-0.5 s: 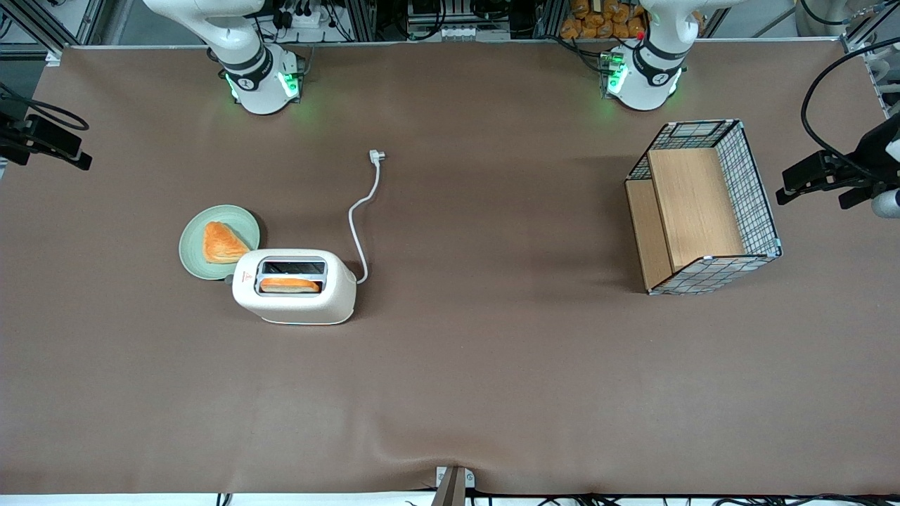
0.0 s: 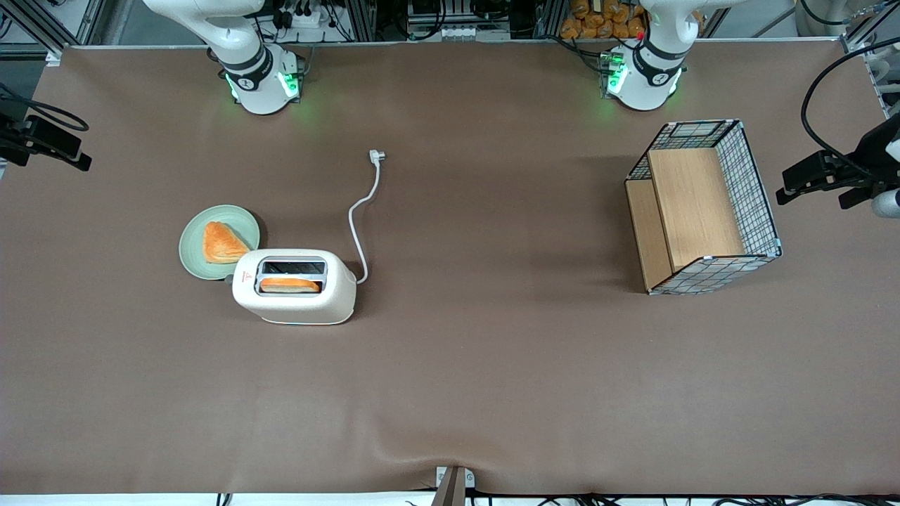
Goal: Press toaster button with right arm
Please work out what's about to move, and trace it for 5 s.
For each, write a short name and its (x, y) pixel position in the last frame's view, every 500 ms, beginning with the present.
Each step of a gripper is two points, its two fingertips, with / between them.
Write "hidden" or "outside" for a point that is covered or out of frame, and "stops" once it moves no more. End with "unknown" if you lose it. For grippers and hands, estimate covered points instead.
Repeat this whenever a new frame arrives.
gripper: (32, 162)/(88, 166) (48, 176)/(104, 176) (152, 215)/(194, 212) (183, 241)/(217, 243) (205, 263)/(212, 263) (218, 269)/(219, 269) (230, 273)/(230, 273) (236, 276)/(236, 276) stops

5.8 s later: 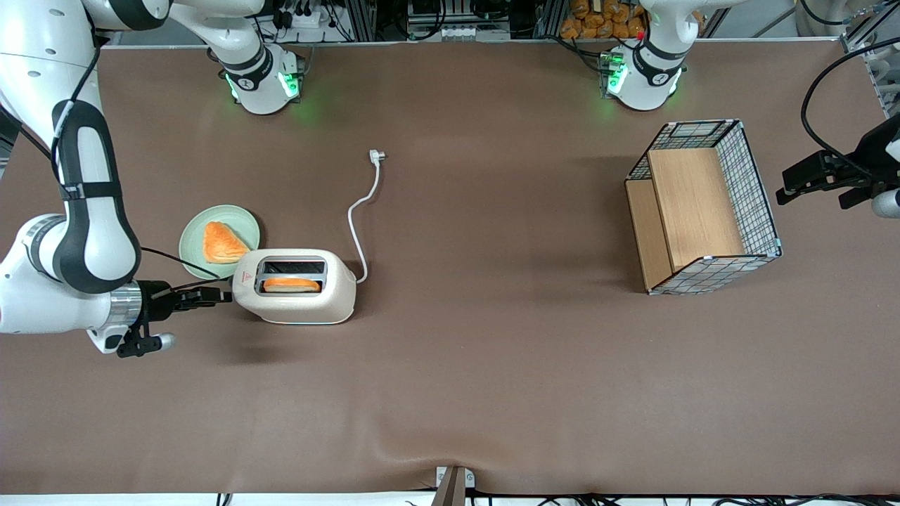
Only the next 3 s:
gripper: (216, 301)/(230, 297) (170, 317)/(205, 305) (107, 279)/(152, 269) (61, 221)/(112, 214) (38, 165)/(91, 166) (31, 162)/(85, 164) (27, 161)/(83, 165)

